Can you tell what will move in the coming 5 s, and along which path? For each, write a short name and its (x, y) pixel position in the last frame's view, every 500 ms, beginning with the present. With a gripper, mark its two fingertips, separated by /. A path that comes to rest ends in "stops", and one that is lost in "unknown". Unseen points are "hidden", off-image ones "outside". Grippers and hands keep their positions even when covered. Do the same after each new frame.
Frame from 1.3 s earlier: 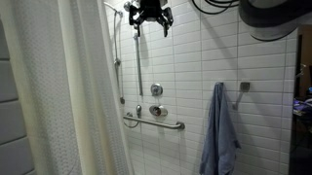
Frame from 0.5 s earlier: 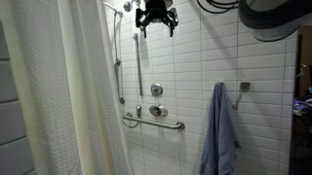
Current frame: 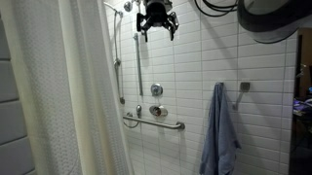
gripper: (172, 41)/(148, 42) (174, 57)/(153, 59) (179, 59)/(158, 61) (176, 71)/(157, 72) (155, 75)/(137, 73) (151, 76)/(133, 73) (151, 77)/(133, 74) (140, 83)/(121, 78) (128, 82)/(108, 74) (123, 74)/(105, 67) (117, 69)/(99, 64)

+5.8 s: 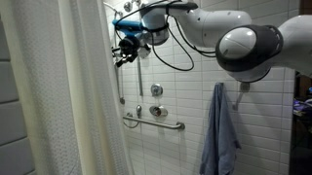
gripper: (116, 66)/(99, 61) (111, 55)/(95, 53) (106, 47)/(93, 48) (106, 47)/(93, 49) (109, 46)/(98, 49) (107, 33)/(96, 40) (100, 23)/(92, 33) (105, 8)/(92, 20) outside/(121, 10) (130, 14)/(112, 28) (102, 24)/(87, 39)

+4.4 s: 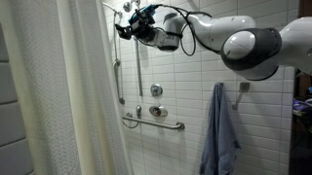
white shower curtain: (67, 86) (65, 86) (63, 86) (62, 86) (63, 86) (65, 86) (66, 86) (67, 87) (69, 87) (72, 88) (76, 87)
gripper: (135, 11)/(116, 25) (107, 22)/(91, 37) (87, 30)/(73, 44) (80, 37)/(70, 48) (75, 46)/(73, 49) (76, 49)/(76, 50) (83, 52)/(83, 52) (90, 54)/(90, 54) (96, 56)/(96, 56) (105, 57)/(105, 57) (114, 58)/(114, 58)

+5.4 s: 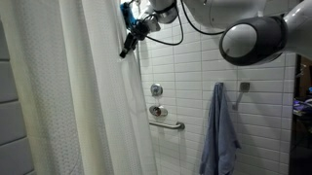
white shower curtain: (78, 87) (74, 87) (69, 86) (69, 86) (69, 86) (70, 86) (73, 87) (78, 87) (78, 87) (78, 87) (80, 87)
gripper: (122, 58)/(122, 58) (114, 60)/(114, 63) (104, 71)/(102, 73) (102, 73)/(102, 73) (102, 73)/(102, 73) (105, 74)/(105, 74) (116, 74)/(116, 74) (124, 72)/(124, 72) (125, 72)/(125, 72) (125, 72)/(125, 72) (132, 71)/(132, 71)

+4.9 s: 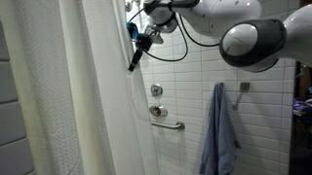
white shower curtain: (80, 87) (82, 87) (84, 87) (86, 87) (87, 87) (88, 87) (90, 87) (92, 87) (99, 87) (87, 87) (84, 86)
gripper: (130, 71)/(130, 71) (137, 70)/(137, 70) (141, 69)/(141, 69) (144, 68)/(144, 68) (147, 67)/(147, 67) (150, 66)/(150, 66) (154, 65)/(154, 65) (159, 64)/(159, 64) (163, 63)/(163, 63) (148, 66)/(148, 66) (143, 67)/(143, 67)

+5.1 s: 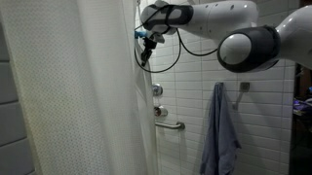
white shower curtain: (83, 86) (89, 87) (96, 87) (102, 86) (104, 86) (102, 86) (102, 86) (103, 86) (113, 85) (123, 84) (131, 84)
gripper: (143, 67)/(143, 66) (151, 65)/(151, 65) (159, 63)/(159, 63) (163, 62)/(163, 62) (166, 62)/(166, 62) (166, 62)/(166, 62) (166, 62)/(166, 62) (166, 62)/(166, 62) (171, 63)/(171, 62) (179, 61)/(179, 60) (183, 60)/(183, 60)

